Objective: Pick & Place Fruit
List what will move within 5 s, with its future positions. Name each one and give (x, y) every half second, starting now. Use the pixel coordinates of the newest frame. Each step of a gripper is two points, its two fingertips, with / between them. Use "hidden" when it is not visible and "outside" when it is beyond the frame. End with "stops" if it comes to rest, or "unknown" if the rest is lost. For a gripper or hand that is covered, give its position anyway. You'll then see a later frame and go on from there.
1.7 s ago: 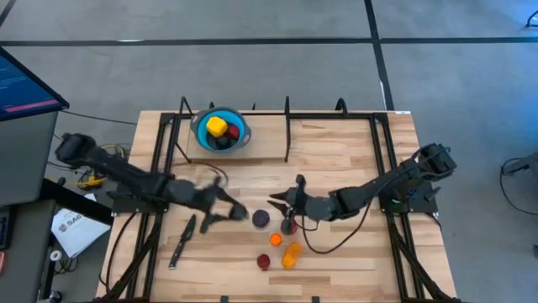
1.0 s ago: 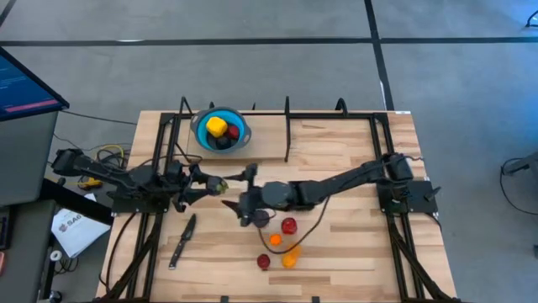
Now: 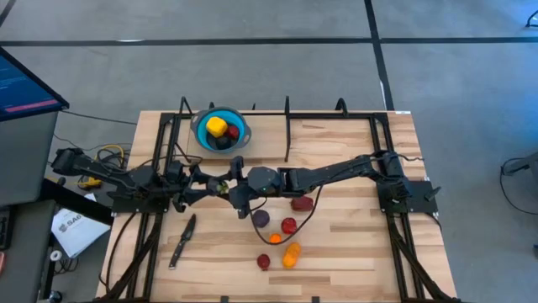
dark mangosteen with green cap: (217, 187) (226, 145) (233, 121) (231, 125) (231, 131) stops
robot's left gripper: (217, 179)/(212, 191) (215, 163)/(214, 182) (212, 159)/(216, 178) (213, 164)/(215, 184) (213, 167)/(215, 187) (213, 167)/(215, 187) (218, 175)/(219, 195) (234, 199)/(233, 219) (265, 210)/(262, 230) (264, 212)/(260, 230) (258, 208)/(257, 221)
robot's right gripper: (217, 193)/(215, 179) (223, 160)/(224, 147) (229, 127)/(233, 116) (223, 126)/(227, 117) (223, 124)/(229, 115) (227, 121)/(236, 108) (256, 154)/(258, 135) (286, 205)/(289, 186) (284, 215)/(291, 199) (273, 217)/(280, 201) (270, 218)/(276, 202)

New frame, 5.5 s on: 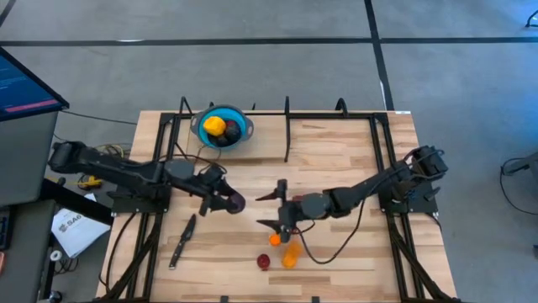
robot's left gripper: (240, 197)/(237, 207) (238, 197)/(235, 207) (239, 196)/(235, 206) (240, 186)/(234, 203) (234, 201)/(230, 221) (242, 204)/(240, 223) (246, 198)/(246, 215) (250, 197)/(250, 213) (249, 197)/(249, 212) (248, 200)/(248, 215) (240, 201)/(242, 218)
robot's right gripper: (256, 219)/(255, 199) (240, 214)/(236, 196) (231, 213)/(228, 196) (236, 219)/(235, 205) (242, 209)/(243, 196) (242, 201)/(241, 193) (242, 202)/(242, 194) (242, 205)/(241, 197) (242, 204)/(241, 197) (246, 206)/(243, 196) (255, 194)/(259, 182)

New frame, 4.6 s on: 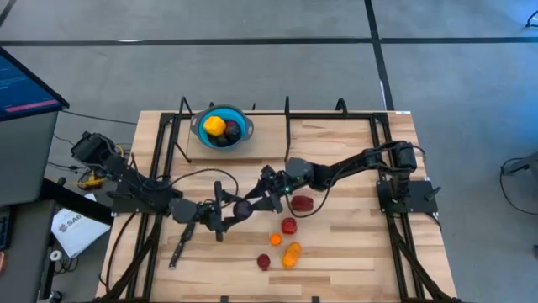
round purple fruit: (243, 210) (235, 196) (226, 124) (227, 117) stops
oblong dark red fruit: (302, 204) (302, 204) (302, 204) (302, 204) (302, 204) (302, 204) (302, 204) (301, 204) (276, 206) (254, 196) (250, 194)
robot's left gripper: (247, 203)/(246, 219) (237, 186)/(241, 203) (225, 115)/(235, 126) (227, 110)/(237, 119) (223, 108)/(237, 119) (233, 120)/(240, 137) (250, 182)/(249, 201) (252, 190)/(251, 209) (246, 188)/(246, 207) (225, 192)/(222, 215) (249, 185)/(248, 206)
robot's right gripper: (246, 205)/(244, 195) (258, 191)/(264, 178) (244, 201)/(248, 187) (243, 201)/(247, 187) (243, 202)/(247, 187) (256, 202)/(261, 186) (299, 212)/(303, 194) (306, 211)/(306, 194) (279, 214)/(279, 201) (244, 203)/(245, 186) (244, 203)/(245, 186)

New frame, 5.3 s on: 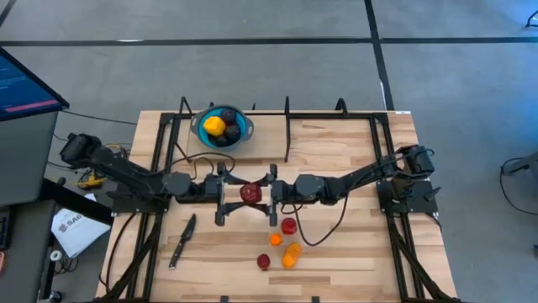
oblong dark red fruit: (250, 194) (251, 194) (236, 165) (221, 137) (215, 126) (214, 127) (207, 129) (209, 133) stops
red-yellow apple: (288, 226) (288, 226) (288, 226) (288, 226) (288, 226) (288, 226) (288, 226) (288, 226) (288, 226) (288, 227) (269, 214)
robot's left gripper: (251, 184)/(251, 202) (252, 186)/(252, 201) (235, 156)/(239, 170) (212, 117)/(222, 125) (212, 122)/(223, 130) (208, 120)/(219, 128) (201, 122)/(214, 129) (202, 119)/(217, 128) (222, 145)/(226, 161) (234, 184)/(234, 201) (238, 186)/(237, 203)
robot's right gripper: (244, 203)/(245, 186) (246, 204)/(247, 186) (261, 195)/(268, 176) (257, 196)/(263, 178) (257, 196)/(263, 178) (257, 196)/(263, 178) (257, 196)/(263, 178) (257, 196)/(263, 178) (276, 219)/(277, 200) (287, 233)/(286, 216) (284, 230)/(283, 219)

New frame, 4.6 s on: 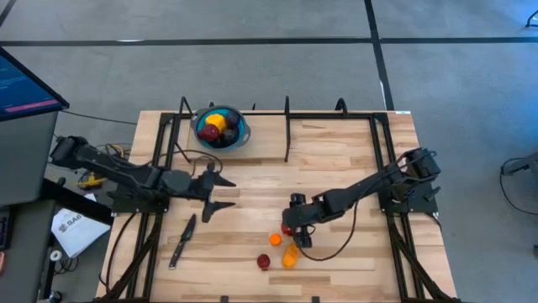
red-yellow apple: (288, 227) (265, 210) (251, 186) (255, 188) (256, 189) (256, 189) (240, 181) (226, 168) (223, 151) (219, 123) (222, 123)
robot's left gripper: (236, 186)/(235, 203) (238, 188)/(237, 205) (220, 207)/(221, 224) (243, 214)/(245, 227) (259, 187)/(265, 200) (258, 183)/(263, 195) (243, 173)/(250, 186) (193, 126)/(204, 136) (224, 141)/(231, 152) (219, 117)/(228, 125) (221, 116)/(231, 126)
robot's right gripper: (287, 235)/(286, 217) (275, 227)/(274, 217) (254, 186)/(251, 181) (261, 186)/(254, 181) (261, 187)/(254, 180) (260, 188)/(253, 182) (259, 196)/(253, 186) (253, 208)/(252, 194) stops

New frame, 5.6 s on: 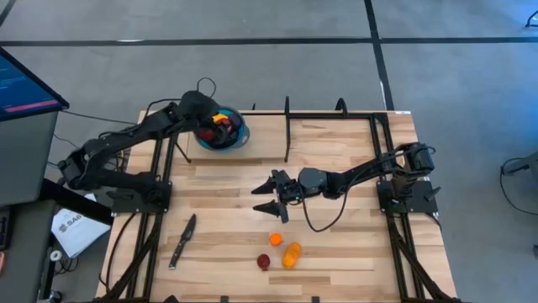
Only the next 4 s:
oblong dark red fruit: (207, 133) (207, 132) (207, 132) (208, 130) (209, 126) stops
red-yellow apple: (222, 126) (221, 122) (224, 126) (225, 133) (221, 134) (217, 136) stops
robot's left gripper: (219, 114)/(230, 125) (217, 112)/(227, 121) (224, 118)/(231, 126) (225, 125)/(231, 131) (218, 126)/(225, 131) (214, 123)/(223, 129) (212, 117)/(222, 125) (221, 151)/(220, 166) (230, 187)/(229, 202)
robot's right gripper: (252, 207)/(251, 193) (252, 207)/(251, 193) (252, 207)/(251, 193) (252, 207)/(251, 193) (252, 207)/(251, 193) (252, 208)/(251, 193) (252, 205)/(251, 191) (264, 231)/(262, 213) (272, 245)/(270, 228)

